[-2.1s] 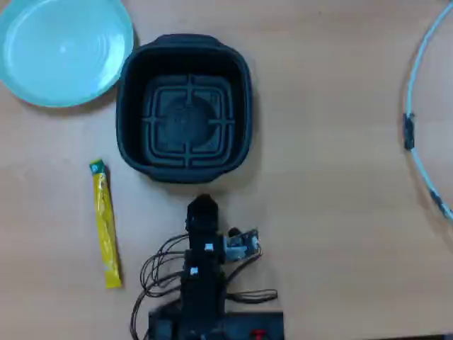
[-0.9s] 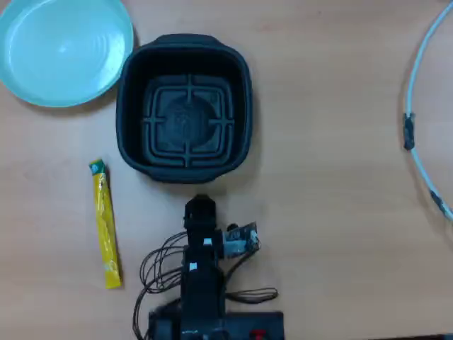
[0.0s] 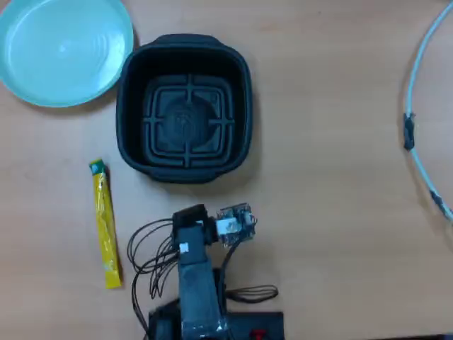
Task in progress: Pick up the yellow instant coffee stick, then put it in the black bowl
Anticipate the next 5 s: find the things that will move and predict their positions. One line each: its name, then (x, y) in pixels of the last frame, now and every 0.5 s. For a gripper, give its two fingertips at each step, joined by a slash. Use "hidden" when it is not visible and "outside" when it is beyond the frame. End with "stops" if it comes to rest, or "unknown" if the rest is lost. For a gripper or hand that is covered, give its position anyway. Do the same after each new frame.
yellow instant coffee stick: (105, 224) (105, 224) (105, 224) (105, 224) (105, 224) (105, 224) (105, 224) (105, 224) (104, 224) (102, 226) (89, 231)
gripper: (190, 220)/(191, 223) (169, 203)/(171, 205) (150, 208)/(154, 209) (125, 217)/(133, 217) (93, 227)/(116, 223) (78, 233)/(105, 226) (76, 235)/(102, 227) (79, 231)/(105, 224) (86, 228)/(108, 224) (99, 226)/(101, 226) (92, 235)/(94, 235)

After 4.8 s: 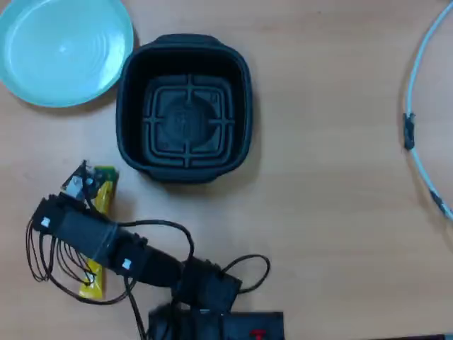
yellow instant coffee stick: (98, 232) (75, 230) (67, 206) (91, 164) (130, 134) (160, 114) (177, 102) (186, 112) (195, 121) (196, 114) (197, 111)
gripper: (96, 232)/(98, 232) (72, 232)/(74, 232) (61, 215)/(63, 215) (87, 159)/(88, 160) (122, 130)/(123, 132) (157, 105)/(158, 106) (170, 95)/(171, 96) (176, 101)/(176, 103) (181, 119)/(181, 119) (178, 116)/(179, 118) (170, 94)/(180, 118)

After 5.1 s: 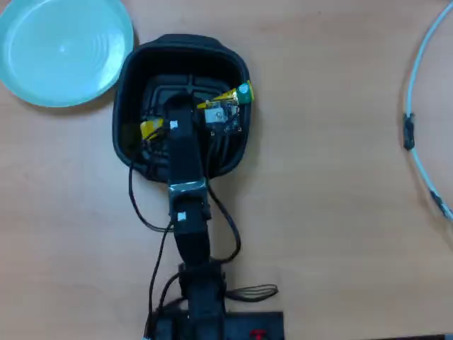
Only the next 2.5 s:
yellow instant coffee stick: (197, 111) (197, 111) (197, 111) (193, 110) (190, 110) (197, 126)
black square bowl: (181, 108) (181, 108) (181, 108) (179, 103) (176, 101) (178, 92)
gripper: (171, 97)/(180, 121) (172, 109)/(181, 136) (185, 147)/(187, 176) (200, 180)/(197, 205) (201, 195)/(199, 219) (201, 204)/(199, 227)

